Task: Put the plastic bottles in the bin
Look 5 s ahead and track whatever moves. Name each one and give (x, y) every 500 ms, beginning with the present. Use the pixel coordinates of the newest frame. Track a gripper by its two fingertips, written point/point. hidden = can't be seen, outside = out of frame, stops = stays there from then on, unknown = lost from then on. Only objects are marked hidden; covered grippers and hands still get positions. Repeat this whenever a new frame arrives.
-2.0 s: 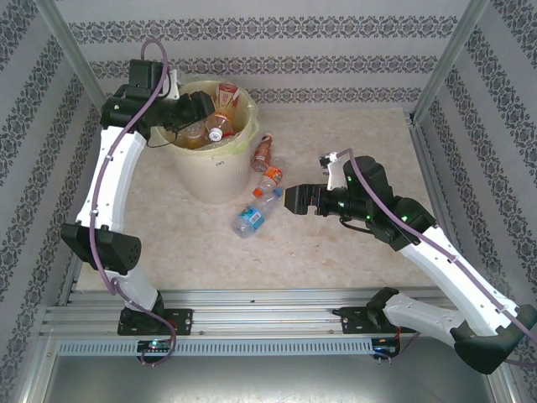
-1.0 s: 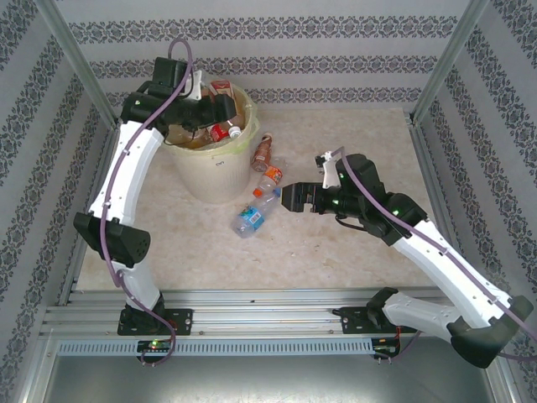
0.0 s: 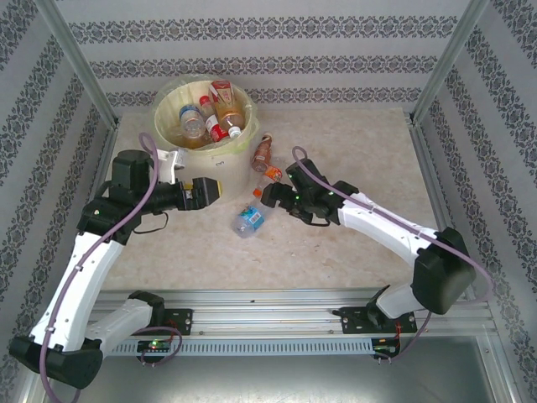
clear water bottle with blue label: (256, 213) (256, 213) (258, 213) (261, 213) (268, 211) (281, 205) (281, 207) (282, 207) (274, 197) (236, 146) (212, 131)
robot's left gripper: (199, 188)/(221, 188) (205, 193)/(225, 192) (209, 196)/(227, 195) (211, 200)/(228, 200) (224, 223)/(242, 226) (246, 225)/(266, 229) (265, 220)/(282, 225) (273, 220)/(285, 224) (270, 213)/(280, 215) (243, 168)/(255, 168) (181, 132)/(196, 123)
robot's right gripper: (267, 199)/(291, 210) (258, 203)/(282, 216) (250, 205)/(273, 218) (250, 205)/(268, 215) (262, 204)/(277, 211) (271, 198)/(286, 203) (269, 202)/(284, 206) (269, 202)/(287, 207) (276, 191)/(295, 199) (281, 187)/(298, 192) (284, 192)/(303, 196)

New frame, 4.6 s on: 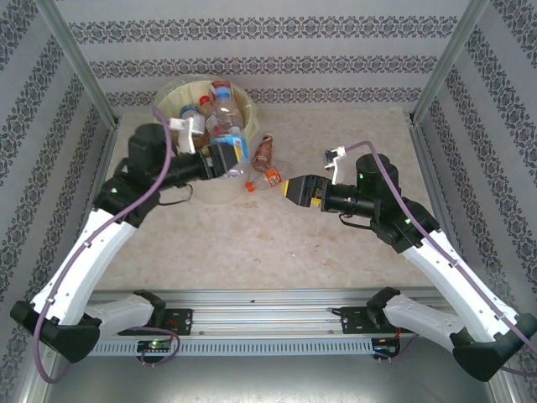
clear water bottle with blue label: (227, 134) (208, 130) (189, 126) (179, 127) stops
robot's left gripper: (227, 155)/(240, 153) (173, 130)/(189, 121) (168, 132)/(186, 122) (163, 131)/(189, 117) (150, 131)/(178, 119) (151, 174)/(183, 167) (197, 197)/(228, 208) (260, 189)/(286, 210) (285, 179)/(305, 200) (272, 170)/(290, 187) (260, 170)/(277, 186)
robot's right gripper: (282, 188)/(299, 192) (285, 192)/(304, 196) (288, 192)/(307, 196) (289, 191)/(308, 196) (290, 190)/(310, 195) (290, 189)/(312, 195) (295, 189)/(318, 195) (326, 191)/(351, 199) (334, 197)/(359, 207) stops

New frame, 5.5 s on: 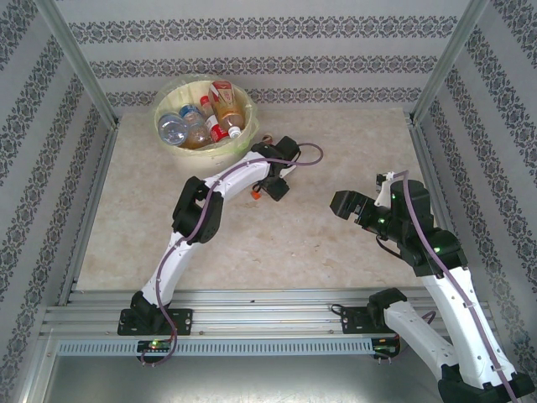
clear bottle with orange cap and label: (272, 181) (282, 182) (304, 141) (237, 86) (224, 93) (211, 100) (201, 105) stops
robot's left gripper: (260, 180)/(274, 194) (270, 184)/(282, 193) (291, 145)/(306, 154) (227, 99)/(246, 99) (189, 93)/(208, 86) (192, 101)/(213, 92) (191, 101)/(214, 91) (180, 94)/(212, 85) (190, 142)/(220, 146) (207, 197)/(232, 208) (214, 202)/(237, 213)
robot's right gripper: (334, 199)/(359, 210) (335, 201)/(359, 212) (334, 201)/(358, 212) (333, 200)/(357, 211) (335, 199)/(358, 210) (335, 200)/(358, 211) (334, 201)/(358, 212) (330, 199)/(353, 209) (307, 189)/(330, 199) (278, 168)/(297, 177) (262, 152)/(282, 164)

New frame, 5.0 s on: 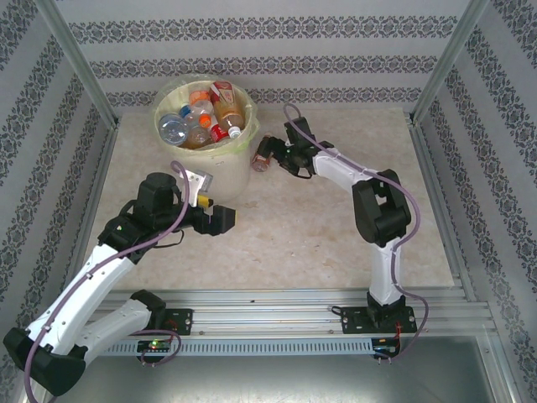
small brown coffee bottle: (263, 153) (263, 153) (263, 153) (262, 153) (268, 154) (284, 155) (284, 157) (267, 177) (260, 184) (249, 166) (236, 144)
robot's left gripper: (214, 202)/(237, 213) (216, 202)/(239, 212) (217, 203)/(239, 212) (218, 203)/(239, 212) (218, 204)/(240, 211) (220, 203)/(241, 206) (224, 198)/(244, 195) (236, 187)/(253, 178) (243, 184)/(262, 174) (250, 187)/(265, 179) (250, 177)/(261, 170)
robot's right gripper: (262, 152)/(281, 164) (257, 150)/(276, 162) (254, 152)/(272, 163) (253, 156)/(269, 167) (254, 158)/(266, 166) (277, 163)/(288, 170) (285, 172)/(297, 175) (266, 200)/(278, 198) (260, 208)/(273, 203) (259, 208)/(273, 202) (255, 209)/(277, 199)

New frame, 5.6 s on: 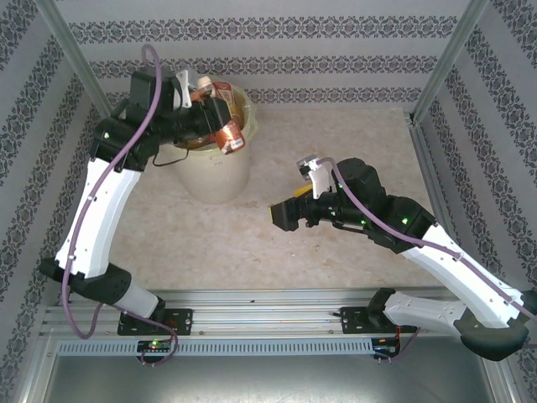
small brown coffee bottle: (221, 118) (198, 103) (190, 107) (190, 105) (190, 106) (192, 106) (192, 104) (190, 100) (186, 99) (182, 99) (181, 99)
robot's left gripper: (211, 118)/(227, 113) (184, 102)/(200, 95) (173, 105)/(189, 95) (170, 108)/(190, 94) (160, 106)/(186, 90) (166, 115)/(195, 106) (166, 114)/(195, 107) (169, 112)/(198, 103) (154, 107)/(186, 100) (155, 105)/(185, 98) (155, 102)/(187, 94)
robot's right gripper: (270, 209)/(293, 196) (274, 208)/(298, 196) (277, 206)/(301, 195) (278, 207)/(303, 197) stops

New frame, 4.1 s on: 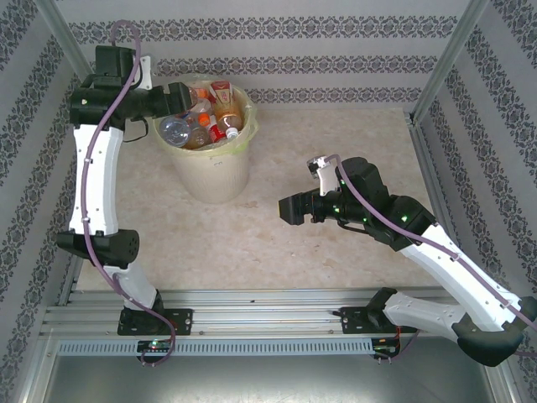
robot's left gripper: (153, 106)/(184, 99) (155, 105)/(185, 98) (154, 95)/(186, 87) (146, 116)/(178, 112) (157, 166)/(186, 168) (162, 202)/(189, 198) (146, 200)/(177, 193) (149, 200)/(179, 197) (159, 195)/(187, 195) (159, 187)/(187, 187) (159, 187)/(187, 187)
robot's right gripper: (279, 205)/(304, 196) (280, 204)/(305, 196) (280, 204)/(306, 195) (289, 196)/(317, 188) (308, 191)/(339, 184) (312, 202)/(344, 197) (317, 208)/(348, 204) (315, 207)/(346, 203) (316, 206)/(347, 202) (340, 188)/(373, 193) (361, 180)/(393, 185)

